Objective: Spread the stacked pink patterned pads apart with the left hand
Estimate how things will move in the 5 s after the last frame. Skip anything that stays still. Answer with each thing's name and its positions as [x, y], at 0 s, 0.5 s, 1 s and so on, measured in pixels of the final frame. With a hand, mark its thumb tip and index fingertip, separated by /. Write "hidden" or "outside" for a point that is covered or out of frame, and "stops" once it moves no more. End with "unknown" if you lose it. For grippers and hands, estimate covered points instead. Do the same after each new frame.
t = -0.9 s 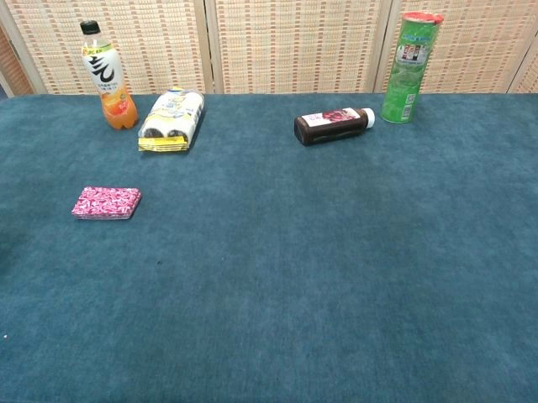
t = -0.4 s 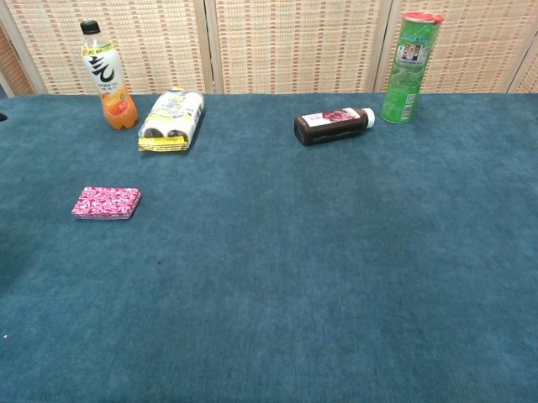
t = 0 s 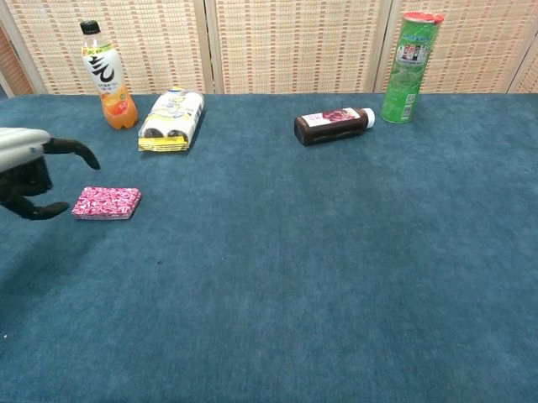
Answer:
pink patterned pad A: [107, 201] [107, 201] [107, 201] [107, 201] [107, 201] [107, 201] [110, 198] [89, 188] [29, 186] [22, 202] [22, 202]
left robot hand: [68, 205]/[98, 168] [114, 216]/[138, 183] [109, 218]/[127, 183] [105, 214]/[120, 179] [102, 217]/[115, 183] [102, 218]/[114, 188] [107, 214]/[118, 186] [85, 206]/[99, 177] [23, 203]/[40, 172] [12, 219]/[35, 173] [34, 215]/[55, 170]

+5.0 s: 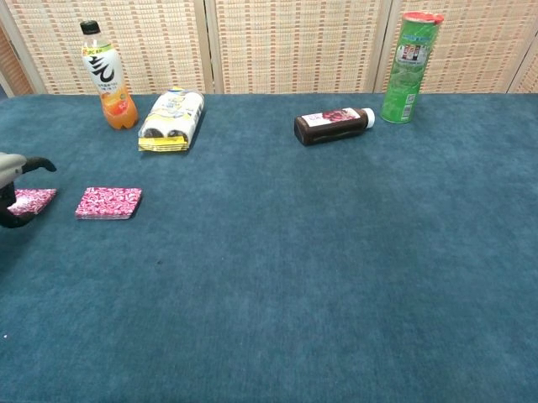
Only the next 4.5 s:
pink patterned pad B: [108, 202] [108, 202] [108, 202] [108, 202] [108, 202] [111, 202] [98, 192] [30, 226] [25, 245] [28, 249]
left robot hand: [34, 215]/[55, 170] [81, 205]/[101, 164] [98, 214]/[114, 171] [102, 224]/[116, 182] [104, 223]/[117, 189] [108, 220]/[119, 191] [93, 211]/[107, 178] [20, 246]/[42, 208] [9, 261]/[37, 209] [11, 237]/[34, 182]

